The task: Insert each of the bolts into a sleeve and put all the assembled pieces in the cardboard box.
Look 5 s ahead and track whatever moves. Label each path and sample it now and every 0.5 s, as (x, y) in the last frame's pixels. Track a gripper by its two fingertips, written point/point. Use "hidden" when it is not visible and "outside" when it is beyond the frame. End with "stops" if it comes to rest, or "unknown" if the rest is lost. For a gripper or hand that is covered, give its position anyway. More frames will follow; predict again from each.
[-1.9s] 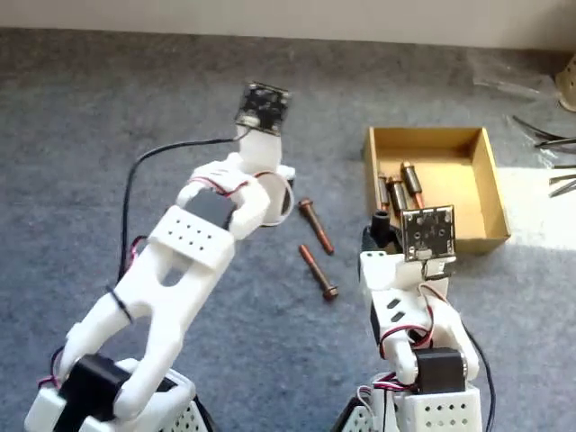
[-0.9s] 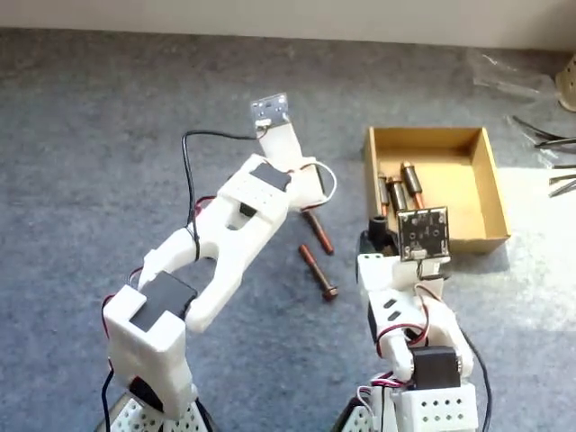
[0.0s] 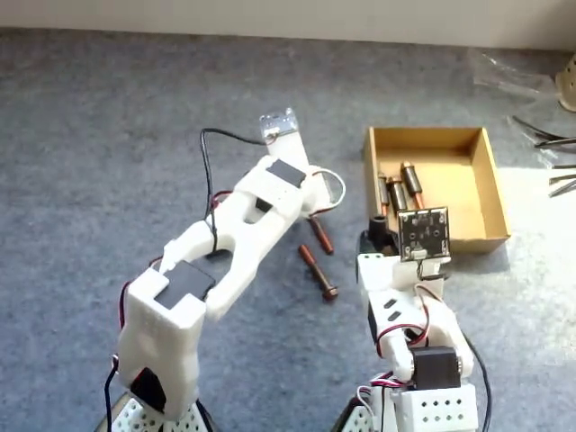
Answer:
copper bolt: (316, 226) (316, 226) (311, 228) (306, 230) (300, 227) (290, 203) (274, 173) (249, 155) (251, 171) (269, 183) (252, 176)
copper bolt: (319, 273) (319, 273) (315, 274) (311, 276) (308, 277) (307, 277) (307, 277) (307, 277) (307, 277) (307, 277) hidden
black sleeve: (378, 231) (378, 231) (378, 229) (377, 227) (371, 227) (338, 231) (305, 238) (282, 238) (272, 228) (269, 227) (278, 225)
left gripper: (298, 221)/(320, 213) (298, 222)/(320, 214) (298, 221)/(316, 216) (299, 219)/(312, 217) (297, 214)/(308, 215) (285, 192)/(297, 196) (269, 161)/(285, 167) (244, 138)/(267, 145) (243, 153)/(269, 161) (261, 166)/(288, 173) (242, 159)/(270, 163)
right gripper: (365, 232)/(387, 230) (365, 232)/(387, 230) (365, 230)/(387, 228) (365, 228)/(386, 227) (358, 228)/(379, 225) (325, 233)/(346, 227) (293, 241)/(313, 232) (270, 242)/(290, 230) (260, 231)/(281, 220) (256, 230)/(278, 219) (265, 226)/(288, 215)

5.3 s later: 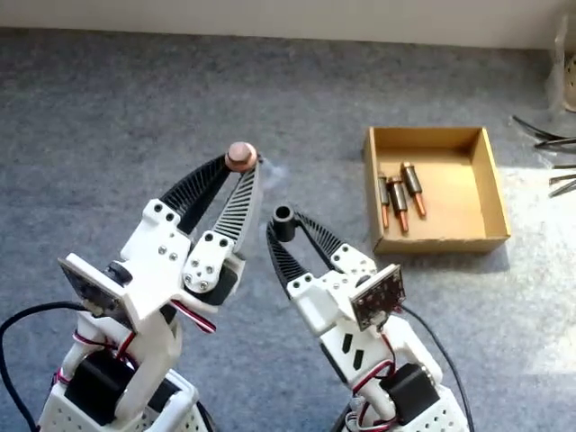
copper bolt: (242, 171) (258, 184) (271, 192) (267, 192) (275, 195) (271, 195) (277, 217) (304, 223) (358, 208) (415, 167) (430, 152)
black sleeve: (284, 223) (283, 225) (276, 233) (275, 233) (283, 228) (283, 228) (284, 229) (304, 223) (356, 208) (414, 165) (430, 146)
left gripper: (231, 156)/(259, 158) (248, 168)/(275, 171) (261, 176)/(287, 181) (257, 176)/(284, 180) (263, 180)/(289, 185) (258, 177)/(291, 186) (256, 174)/(292, 186) (213, 157)/(250, 163) (191, 164)/(226, 168) (195, 182)/(207, 183) (198, 188)/(203, 188)
right gripper: (270, 223)/(294, 213) (269, 225)/(292, 215) (264, 233)/(285, 222) (262, 233)/(284, 222) (269, 228)/(292, 218) (270, 228)/(292, 218) (270, 229)/(292, 219) (291, 222)/(314, 212) (342, 205)/(366, 200) (401, 168)/(423, 165) (421, 150)/(440, 148)

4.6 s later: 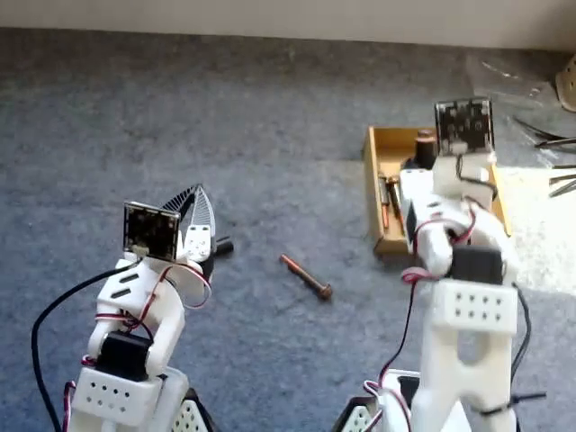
copper bolt: (426, 158) (431, 150) (433, 186) (436, 203) (431, 204) hidden hidden (430, 204) stops
black sleeve: (426, 155) (431, 144) hidden (437, 195) hidden hidden hidden (430, 194) stops
left gripper: (196, 185)/(202, 185) (198, 189)/(203, 189) (199, 190)/(204, 190) (199, 191)/(204, 191) (199, 191)/(204, 191) (199, 191)/(204, 191) (199, 191)/(204, 191) (199, 191)/(204, 191) (182, 189)/(187, 189) (137, 191)/(143, 190) (87, 193)/(93, 191)
right gripper: (412, 159)/(435, 157) (423, 148)/(442, 146) (426, 178)/(443, 177) (429, 192)/(449, 191) (426, 166)/(451, 163) (400, 179)/(426, 174) (377, 200)/(402, 191) (337, 229)/(360, 217) (314, 257)/(334, 242) (285, 264)/(302, 247) (252, 266)/(267, 248)

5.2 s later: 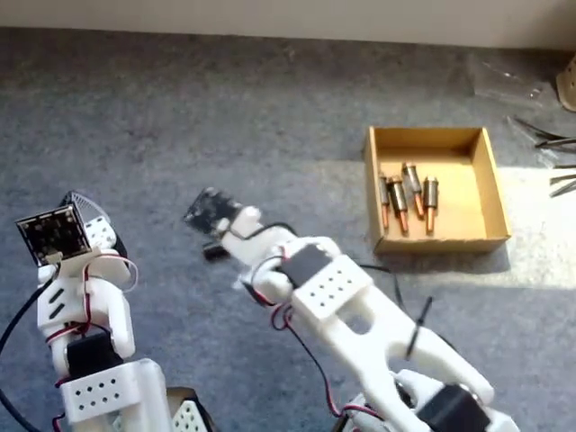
left gripper: (68, 193)/(73, 192) (48, 209)/(53, 206) (28, 224)/(33, 221) (23, 228)/(28, 225) stops
right gripper: (239, 267)/(253, 248) (235, 265)/(241, 244) (230, 263)/(229, 240) (227, 263)/(222, 240) (225, 262)/(218, 240) (222, 261)/(224, 239) (234, 254)/(248, 237) (252, 255)/(272, 241) (269, 262)/(290, 249) (265, 264)/(286, 249) (272, 271)/(291, 255)

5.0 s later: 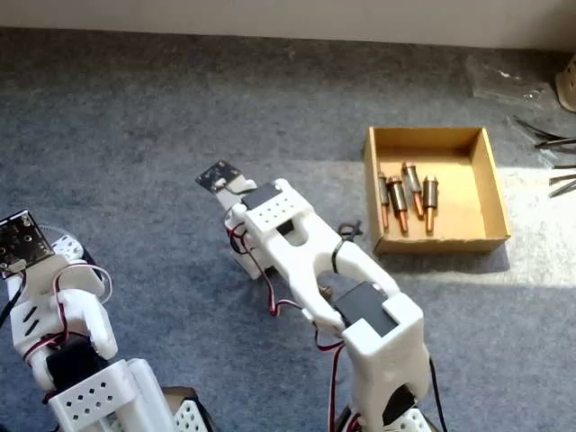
black sleeve: hidden hidden hidden hidden hidden (351, 171) (370, 201) (367, 237) (362, 254) (379, 256) (388, 254)
left gripper: (23, 228)/(29, 225) (23, 228)/(29, 225) (26, 229)/(32, 226) (46, 222)/(51, 220) (79, 215)/(86, 214) (127, 221)/(133, 222) (176, 223)/(182, 226) (205, 212)/(210, 217) (233, 221)/(237, 228) (267, 241)/(269, 250) (285, 250)/(285, 262)
right gripper: (272, 271)/(291, 255) (271, 271)/(288, 255) (269, 265)/(284, 253) (270, 213)/(286, 202) (282, 169)/(299, 159) (320, 171)/(342, 161) (355, 204)/(381, 196) (352, 238)/(377, 231) (349, 253)/(373, 248) (365, 255)/(390, 251) (373, 253)/(399, 250)

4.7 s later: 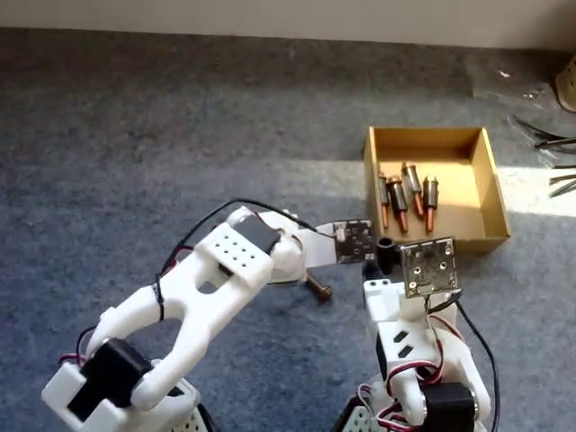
black sleeve: (387, 255) (388, 253) (391, 253) (395, 254) (403, 256) (411, 259) (412, 261) (422, 263) (426, 262) (429, 262) (433, 262)
left gripper: (280, 247)/(281, 258) (288, 252)/(288, 265) (299, 253)/(298, 267) (314, 252)/(313, 269) (320, 251)/(319, 270) (310, 252)/(309, 271) (304, 257)/(299, 277) (311, 260)/(303, 280) (310, 263)/(303, 283) (309, 266)/(302, 285) (309, 269)/(301, 288)
right gripper: (373, 254)/(398, 251) (374, 253)/(399, 250) (377, 252)/(402, 249) (381, 253)/(406, 251) (389, 254)/(414, 253) (397, 257)/(422, 257) (399, 257)/(424, 257) (408, 258)/(433, 260) (411, 258)/(437, 260) (415, 258)/(440, 260) (419, 257)/(444, 260)

